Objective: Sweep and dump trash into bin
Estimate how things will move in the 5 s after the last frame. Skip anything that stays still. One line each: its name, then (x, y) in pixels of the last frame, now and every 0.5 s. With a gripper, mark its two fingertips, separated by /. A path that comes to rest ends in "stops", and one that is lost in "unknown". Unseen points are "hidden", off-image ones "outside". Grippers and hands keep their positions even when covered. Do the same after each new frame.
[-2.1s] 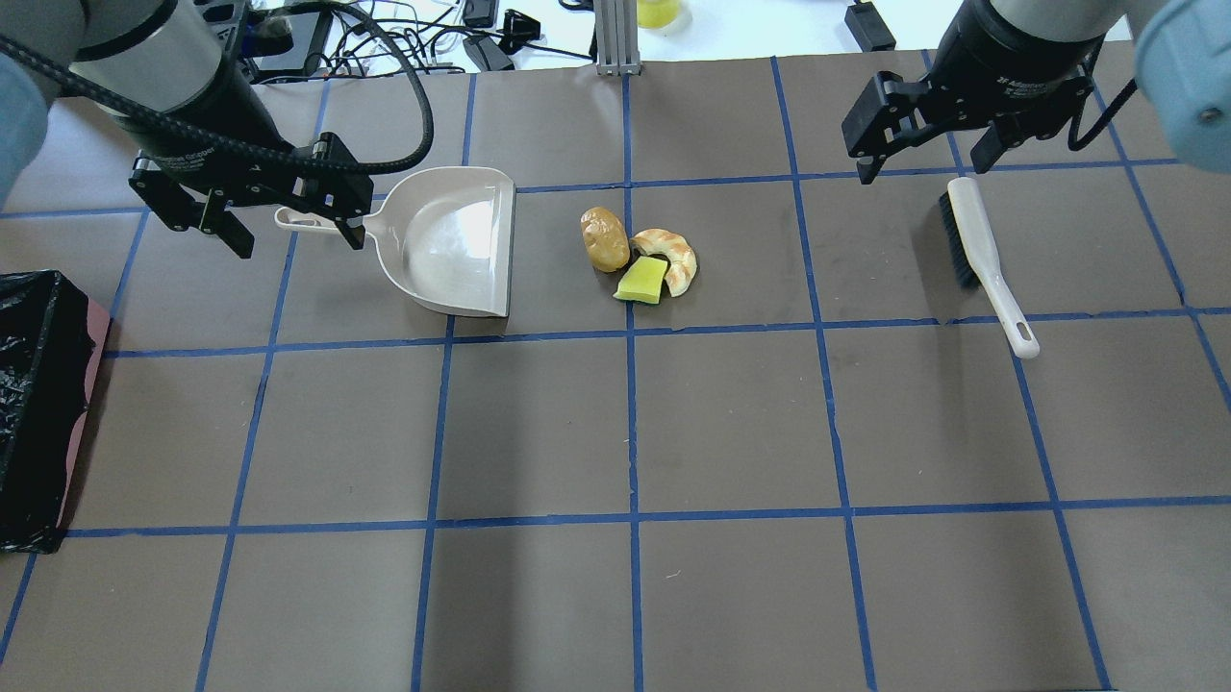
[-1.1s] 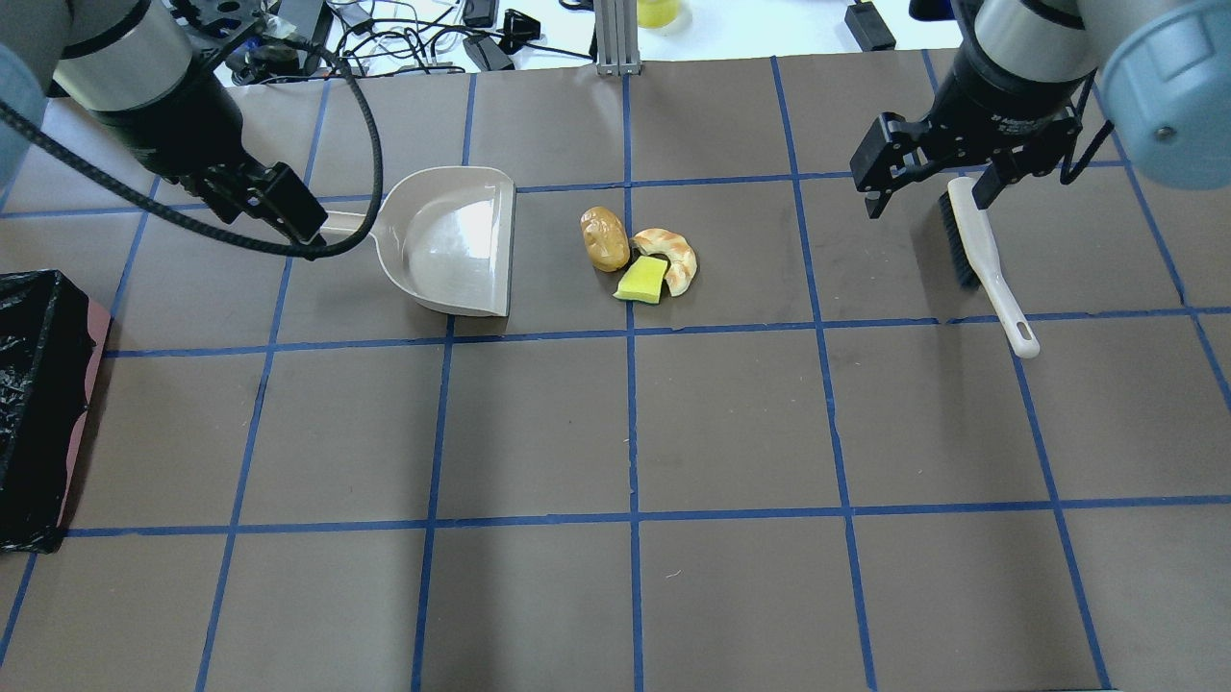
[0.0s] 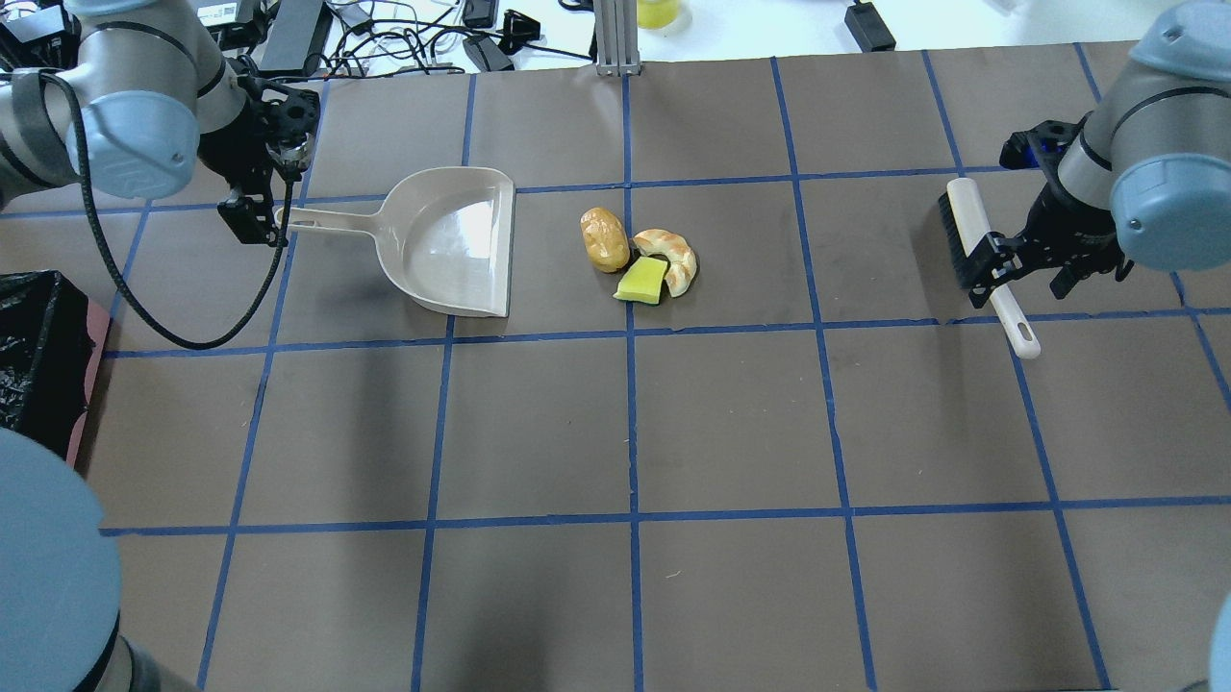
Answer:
white hand brush with black bristles: (983, 256) (983, 256) (983, 256) (981, 256) (977, 256) (983, 248) (970, 248) (901, 255) (783, 285) (713, 316) (689, 310)
robot's left gripper: (299, 185)/(286, 245) (311, 190)/(302, 246) (310, 199)/(308, 254) (316, 206)/(314, 259) (321, 216)/(319, 260) (324, 220)/(322, 256) (329, 228)/(328, 247) (335, 228)/(334, 247) stops
robot's right gripper: (975, 305)/(1050, 297) (979, 321)/(1053, 313) (981, 330)/(1046, 323) (983, 335)/(1037, 329) (997, 336)/(1019, 334) (1001, 328)/(1023, 326) (961, 329)/(985, 328) (859, 349)/(883, 349) (755, 380)/(779, 383) (692, 404)/(714, 409) (650, 392)/(671, 397)

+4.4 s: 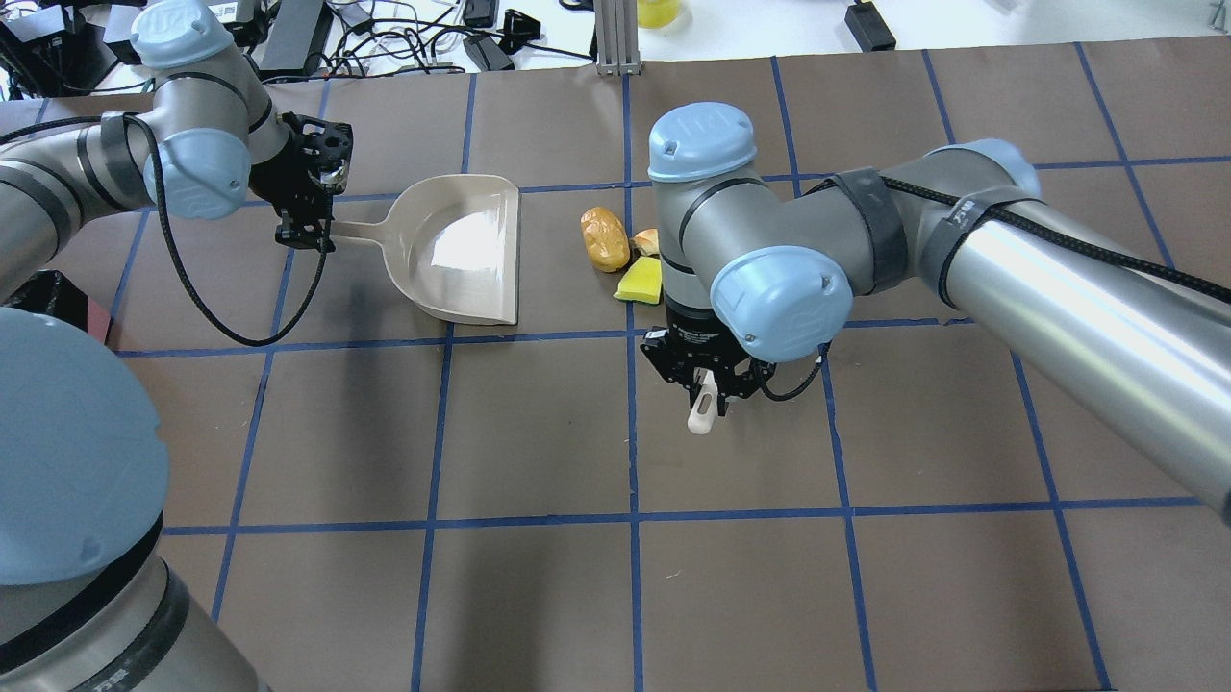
white hand brush with black bristles: (717, 317) (695, 312) (665, 304) (645, 296) (573, 282) (519, 275) (476, 269) (479, 254) (536, 220) (583, 190) (575, 185)
brown oval bread roll: (604, 238) (604, 238) hidden hidden (525, 238) hidden hidden hidden hidden (471, 213) (465, 208)
curved croissant: (669, 258) hidden hidden hidden hidden hidden (542, 221) hidden hidden (542, 221) (541, 221)
yellow sponge piece: (642, 281) (642, 281) hidden hidden hidden hidden hidden hidden hidden (454, 276) (454, 272)
robot's right gripper: (701, 403)/(723, 408) (656, 394)/(677, 399) (638, 385)/(658, 390) (612, 378)/(632, 382) (576, 365)/(596, 365) (523, 362)/(544, 362) (460, 353)/(482, 354) (461, 344)/(483, 345) (555, 292)/(577, 291) (599, 272)/(618, 268) (593, 263)/(612, 258)

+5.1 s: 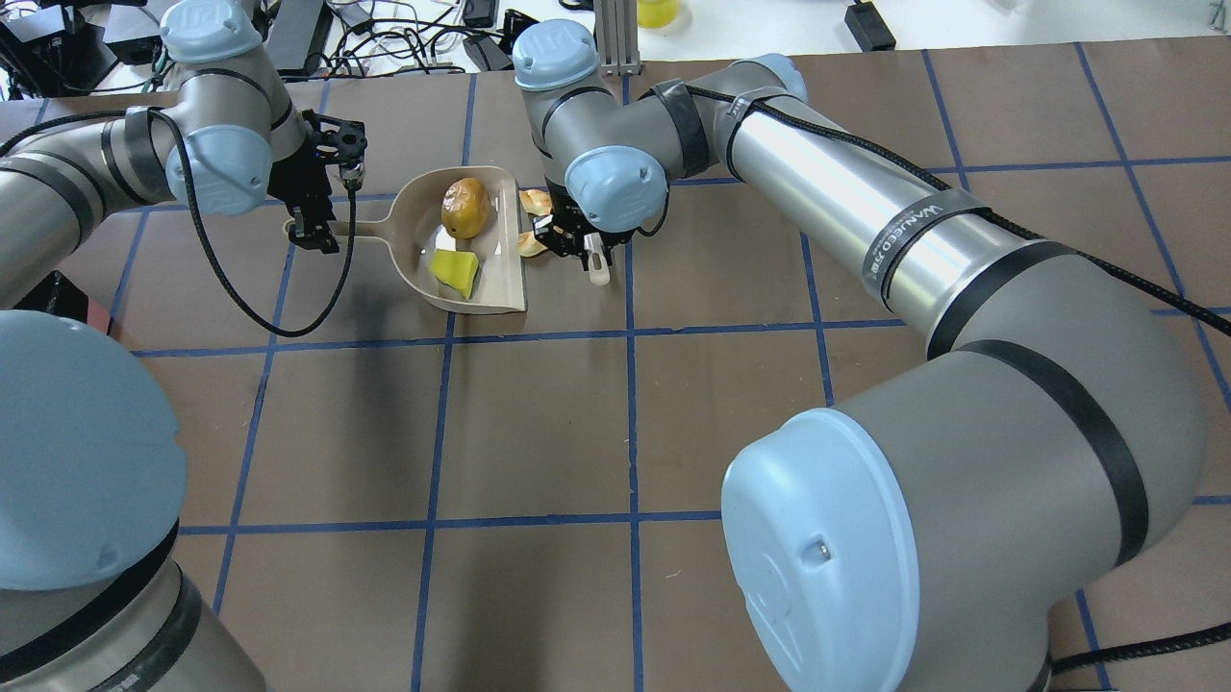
beige dustpan: (444, 238) (450, 238) (450, 238) (450, 238) (445, 236) (439, 234) (391, 232) (281, 242) (117, 274) (0, 316) (0, 336)
white hand brush with black bristles: (573, 185) (530, 205) (477, 238) (479, 235) (611, 192) (744, 150) (835, 162) (947, 211) (987, 225) (1006, 243) (1006, 248)
brown oval bread roll: (464, 208) (467, 204) hidden hidden hidden (439, 194) (399, 190) (298, 193) (147, 215) (2, 269) hidden
curved croissant: (541, 221) (490, 226) (444, 233) (444, 233) (446, 233) (447, 232) (405, 230) (297, 238) (143, 266) (0, 321) hidden
yellow sponge piece: (454, 271) (459, 271) (439, 271) (439, 271) (436, 273) (431, 275) (383, 273) (263, 284) (94, 315) hidden hidden
robot's left gripper: (334, 235)/(333, 254) (339, 235)/(338, 254) (339, 235)/(339, 254) (341, 233)/(340, 252) (343, 232)/(342, 251) (324, 227)/(322, 246) (272, 224)/(267, 244) (174, 215)/(163, 236) (5, 228)/outside outside outside
robot's right gripper: (588, 265)/(607, 261) (537, 290)/(556, 288) (475, 324)/(496, 324) (485, 314)/(505, 314) (577, 258)/(597, 259) (730, 238)/(750, 242) (848, 249)/(869, 252) (962, 286)/(984, 284) (1012, 299)/(1034, 296) (1032, 316)/(1053, 315) (1029, 322)/(1051, 320)

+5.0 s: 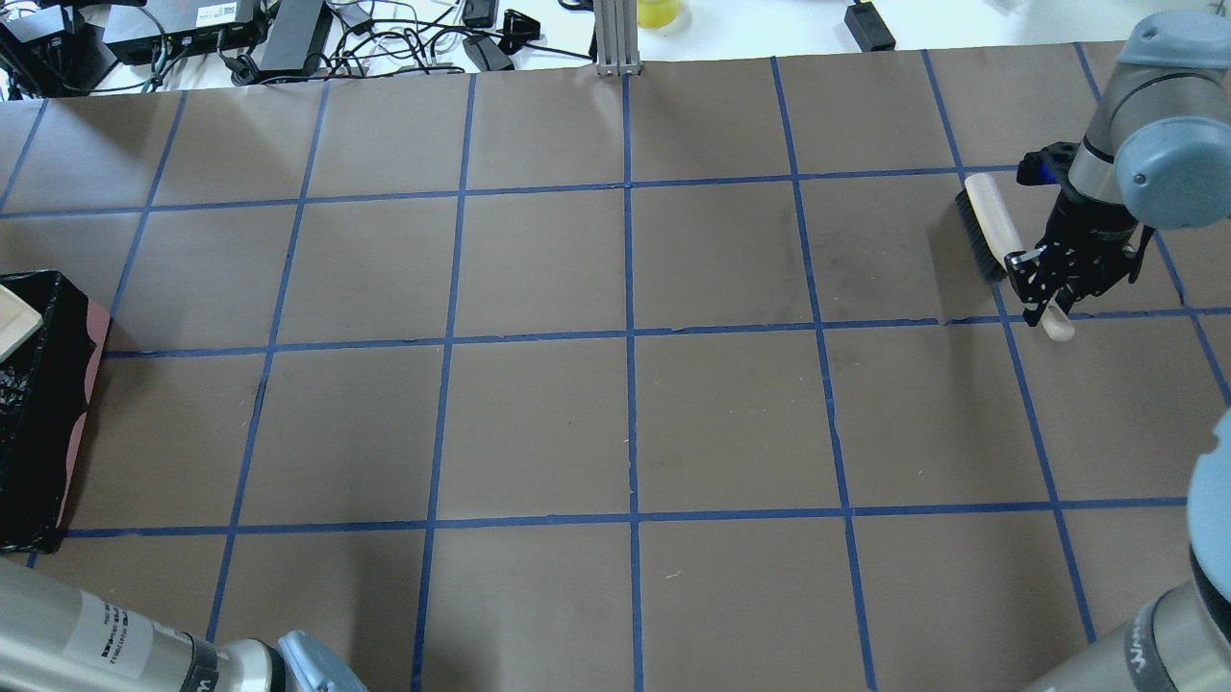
beige dustpan: (0, 336) hidden hidden hidden (0, 365) hidden hidden hidden hidden hidden (0, 378)
robot's right gripper: (1029, 322)/(1051, 320) (1027, 317)/(1049, 315) (1019, 315)/(1041, 313) (1016, 318)/(1038, 316) (1008, 322)/(1039, 319) (1001, 314)/(1052, 310) (1002, 252)/(1081, 246) (1021, 187)/(1117, 180) (919, 140)/(1026, 132) (857, 131)/(965, 121) (838, 133)/(945, 130)

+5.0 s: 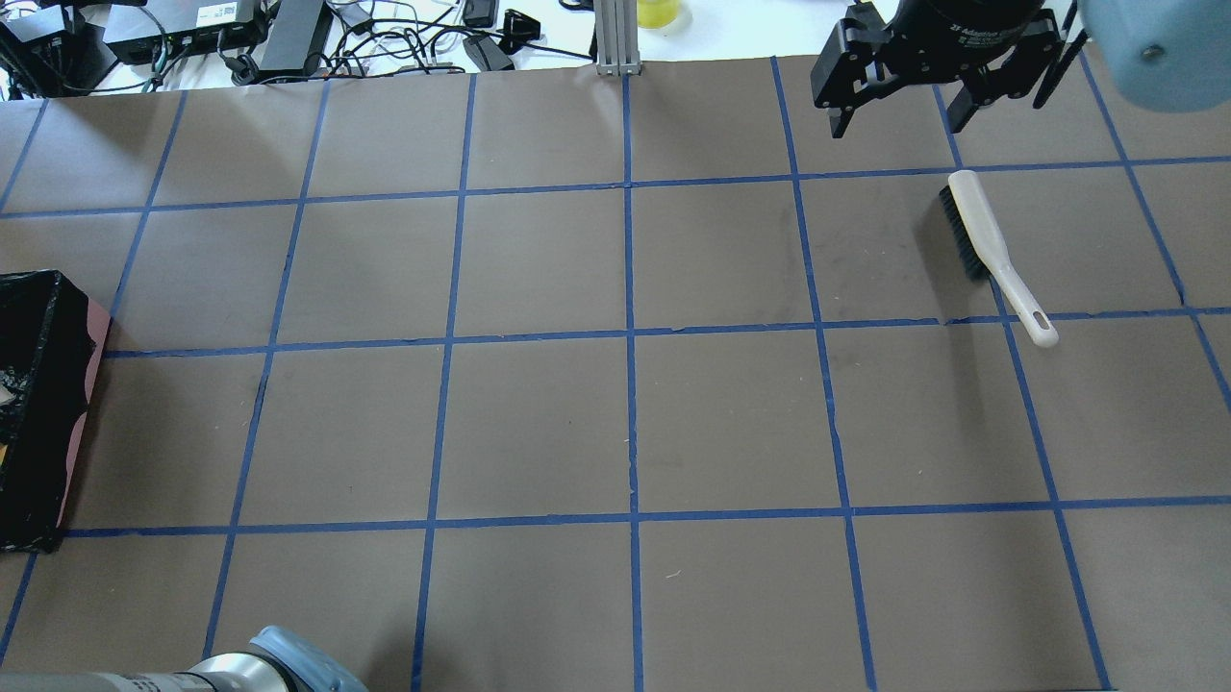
beige dustpan: (0, 381) (8, 337) (60, 237) (190, 192) (310, 158) (366, 188) (411, 219) (426, 235) (431, 241) stops
robot's left gripper: outside outside outside (111, 110)/(102, 140) (233, 137)/(230, 163) (269, 170)/(269, 191) (299, 207)/(294, 226) (319, 213)/(312, 231) (326, 215)/(319, 234) stops
robot's right gripper: (838, 129)/(946, 125) (836, 151)/(943, 150) (836, 154)/(943, 149) stops

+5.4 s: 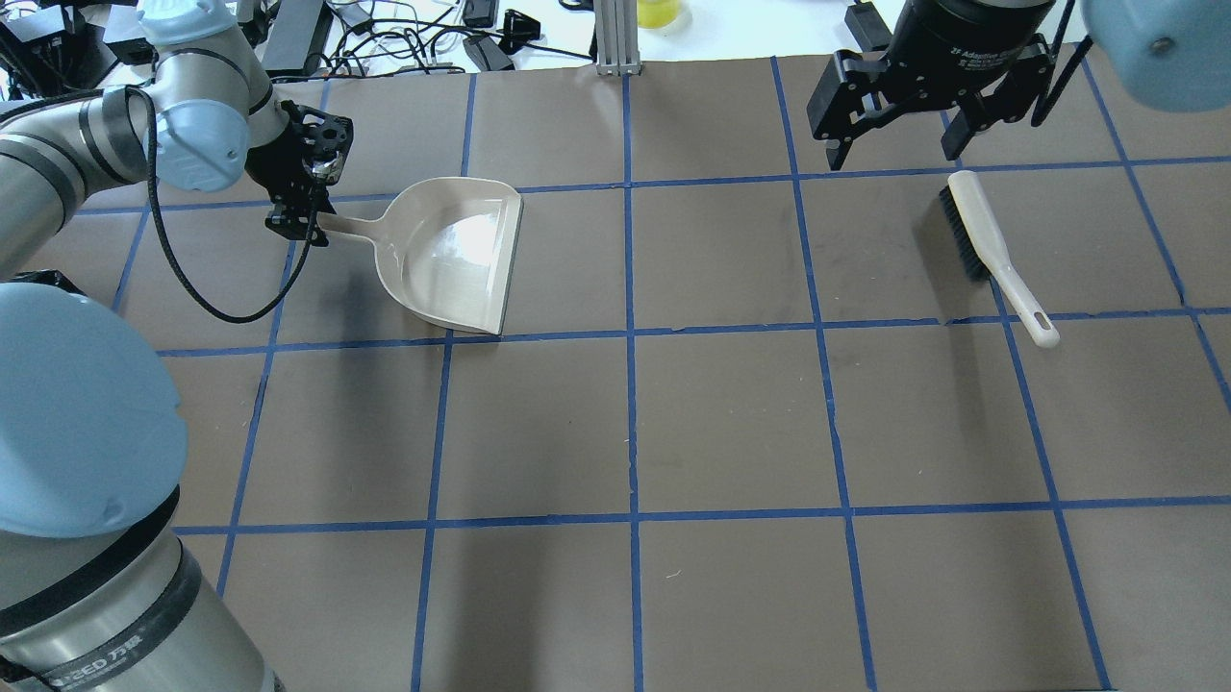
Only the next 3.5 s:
robot's left gripper: (331, 222)/(323, 247) (328, 203)/(323, 230) (352, 167)/(355, 199) (352, 160)/(371, 195) (291, 172)/(353, 205) (246, 184)/(341, 205) (232, 203)/(337, 207) (216, 211)/(324, 208)

